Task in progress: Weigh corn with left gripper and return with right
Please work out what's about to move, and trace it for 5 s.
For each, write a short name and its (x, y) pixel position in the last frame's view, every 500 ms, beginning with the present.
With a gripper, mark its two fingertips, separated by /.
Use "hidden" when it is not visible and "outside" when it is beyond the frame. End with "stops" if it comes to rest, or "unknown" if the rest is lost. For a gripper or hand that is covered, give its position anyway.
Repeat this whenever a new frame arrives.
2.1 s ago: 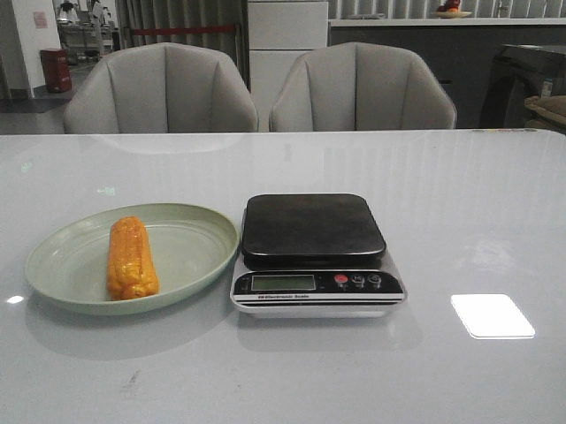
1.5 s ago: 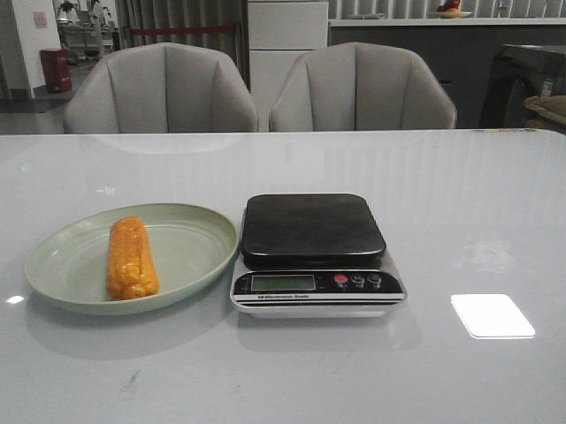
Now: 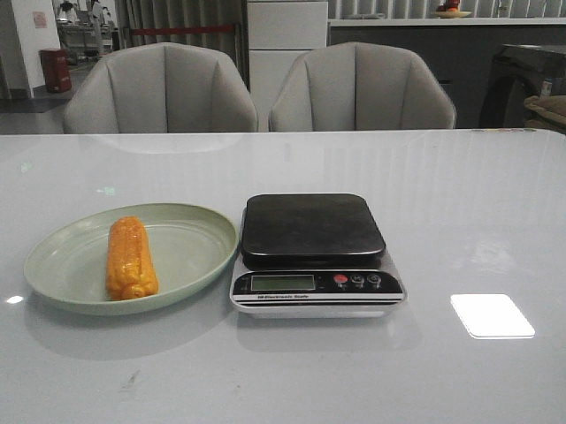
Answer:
orange corn cob: (132, 258) (132, 258) (132, 258) (138, 256) (157, 233) (226, 210) (297, 210) (307, 216) stops
robot's left gripper: outside outside (53, 199)/(115, 198) (111, 252)/(167, 250) (144, 263)/(172, 261) (237, 188)/(264, 184) (297, 224)/(341, 215) (298, 200)/(342, 189) (225, 124)/(274, 118) outside outside

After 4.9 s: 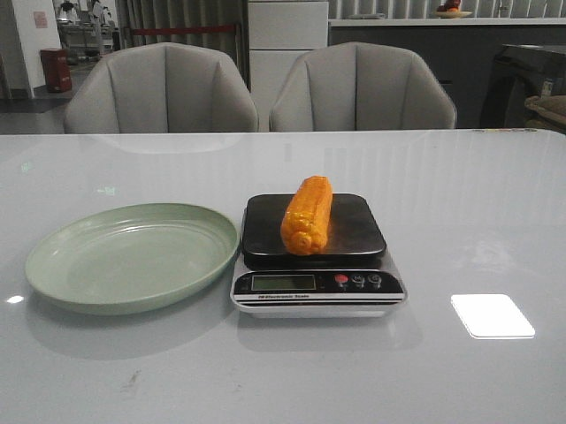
orange corn cob: (307, 216) (307, 216) (307, 216) (307, 216) (307, 216) (307, 216) (307, 216) (307, 216) (307, 216) (307, 216) (279, 192)
robot's right gripper: outside outside outside outside outside outside outside (313, 95)/(393, 114) (261, 175)/(331, 187) (272, 227)/(336, 234) (254, 208)/(300, 215)

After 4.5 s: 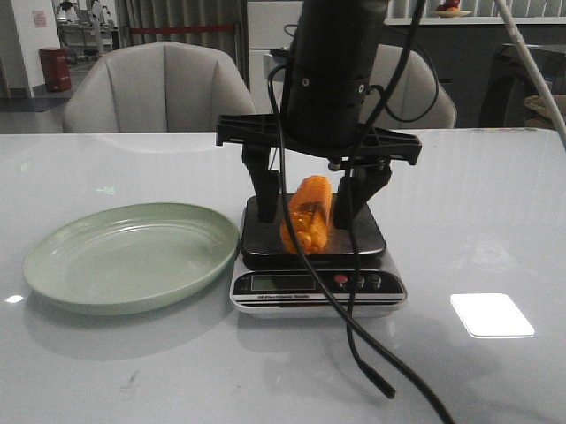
orange corn cob: (307, 216) (278, 192) (163, 220) (143, 254) (146, 254) (144, 254) stops
robot's right gripper: (272, 227)/(335, 235) (253, 207)/(298, 215) (130, 230)/(179, 240) (110, 242)/(172, 259) (196, 186)/(258, 191) (385, 132)/(444, 126) (515, 65)/outside outside outside stops

